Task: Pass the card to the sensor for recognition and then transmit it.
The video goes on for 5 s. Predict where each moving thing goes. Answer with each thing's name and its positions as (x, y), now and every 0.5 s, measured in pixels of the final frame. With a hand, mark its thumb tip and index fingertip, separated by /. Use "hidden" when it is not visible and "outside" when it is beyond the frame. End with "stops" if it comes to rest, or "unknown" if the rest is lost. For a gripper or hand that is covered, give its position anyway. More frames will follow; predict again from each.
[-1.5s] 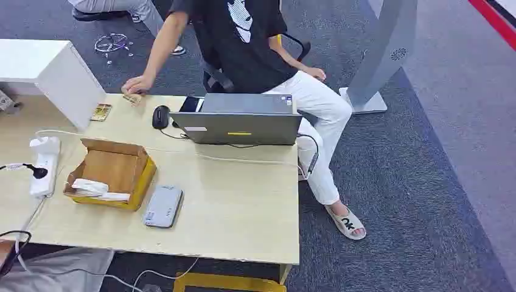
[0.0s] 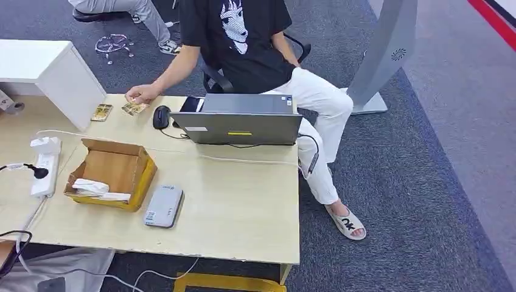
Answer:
gold printed card: (135, 107) (137, 104) (140, 100) (140, 99) (140, 96) (152, 92) (123, 133) (93, 174) (89, 177) (86, 176) (97, 195)
grey robot hand: outside outside (27, 247)/(2, 252) (33, 238)/(1, 242) (60, 221)/(10, 206) (112, 198)/(63, 147) (104, 195)/(65, 144) (95, 192)/(67, 140) (85, 183)/(82, 165) (82, 180)/(84, 172) (95, 198)/(100, 191)
human hand on the left: (137, 101)/(127, 99) (138, 99)/(129, 96) (139, 96)/(131, 93) (142, 96)/(134, 93) (145, 95)/(137, 92) (155, 89)/(146, 90) (125, 124)/(116, 127) (96, 160)/(85, 164) (90, 169)/(76, 168) (93, 117)/(84, 123) (106, 131)/(89, 131)
human hand on the right: (292, 66)/(298, 69) (298, 71)/(307, 76) (305, 76)/(316, 82) (306, 77)/(318, 84) (306, 77)/(318, 84) (306, 77)/(318, 84) outside outside outside outside (309, 80)/(317, 84)

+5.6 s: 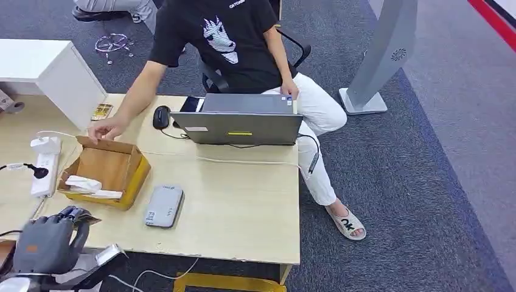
gold printed card: (84, 219) (68, 215) (64, 211) (70, 207) (87, 200) (109, 196) (118, 198) (125, 203) (127, 202) (129, 200) (131, 199)
grey card reader: (164, 207) (164, 207) (164, 207) (164, 207) (164, 207) (164, 207) (164, 207) (164, 207) (164, 207) (158, 206) (148, 206)
grey robot hand: (84, 222)/(89, 214) (69, 218)/(73, 210) (67, 215)/(70, 207) (75, 212)/(77, 203) (98, 205)/(98, 196) (114, 200)/(115, 191) (125, 200)/(127, 192) (131, 207)/(132, 199) (131, 207)/(133, 198) (133, 204)/(134, 196) (135, 203)/(136, 195)
human hand on the left: (107, 138)/(94, 143) (110, 136)/(92, 139) (112, 134)/(94, 136) (112, 134)/(95, 137) (112, 135)/(96, 138) (112, 135)/(96, 138) (112, 135)/(96, 138) (112, 135)/(96, 139) (152, 144)/(143, 158) (176, 148)/(172, 166) (172, 144)/(167, 158)

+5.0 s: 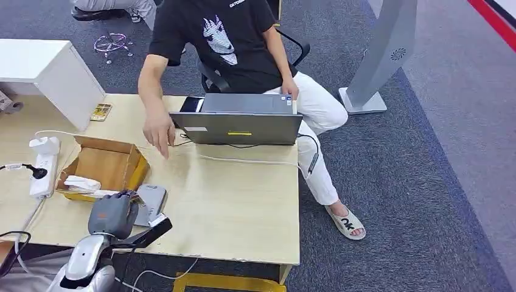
gold printed card: (131, 199) (131, 198) (132, 198) (137, 198) (144, 196) (144, 187) (133, 164) (108, 140) (69, 113) (84, 112) (98, 112)
gold printed card: (77, 192) (77, 192) (77, 192) (77, 192) (79, 192) (81, 193) (81, 193) hidden (89, 196) stops
grey robot hand: (135, 203)/(136, 195) (135, 202)/(137, 194) (136, 202)/(138, 194) (141, 202)/(142, 194) (148, 202)/(148, 192) (148, 192)/(145, 182) (132, 167)/(129, 158) (107, 144)/(103, 134) (69, 120)/(63, 104) (81, 153)/(73, 123) (92, 186)/(83, 143)
human hand on the left: (172, 144)/(167, 158) (110, 118)/(106, 127) (115, 124)/(113, 133) (116, 126)/(114, 135) (117, 126)/(115, 136) (119, 125)/(118, 134) (126, 125)/(129, 133) (113, 136)/(119, 143) (90, 112)/(83, 122) (119, 140)/(110, 149) (148, 168)/(136, 177)

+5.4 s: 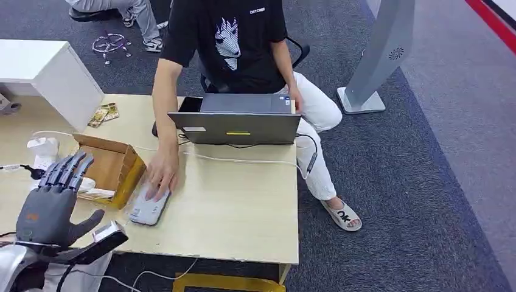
gold printed card: (91, 197) (94, 200) (98, 203) stops
grey robot hand: (101, 212)/(91, 158) (86, 227)/(78, 172) (69, 240)/(61, 184) (50, 242)/(44, 186) (41, 238)/(27, 185) (55, 234)/(47, 183) (72, 234)/(69, 185) (91, 234)/(95, 186) (99, 227)/(108, 180) (97, 225)/(109, 178) (92, 227)/(106, 180)
human hand on the left: (172, 190)/(157, 199) (144, 164)/(129, 170) (123, 145)/(107, 148) (128, 133)/(119, 136) (121, 139)/(100, 144) (123, 145)/(105, 150) stops

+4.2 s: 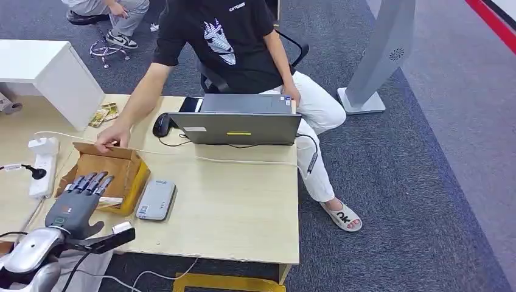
gold printed card: (98, 204) (98, 205) (98, 206) (98, 206) (98, 206) (98, 205) (95, 197) (83, 175) (57, 148) (34, 119) (58, 109)
grey robot hand: (101, 224)/(111, 177) (95, 226)/(108, 179) (89, 228)/(105, 181) (91, 219)/(102, 189) (93, 211)/(100, 197) (93, 208)/(99, 198) (90, 198)/(98, 186) (77, 175)/(84, 162) (49, 149)/(54, 134) (21, 121)/(26, 106) (22, 120)/(19, 93)
human hand on the left: (123, 147)/(105, 152) (123, 148)/(105, 152) (123, 148)/(105, 153) (122, 149)/(103, 154) (121, 150)/(102, 155) (121, 150)/(102, 155) (122, 149)/(102, 154) (122, 148)/(102, 156) (87, 143)/(68, 140) (46, 114)/(42, 117) (65, 100)/(64, 108)

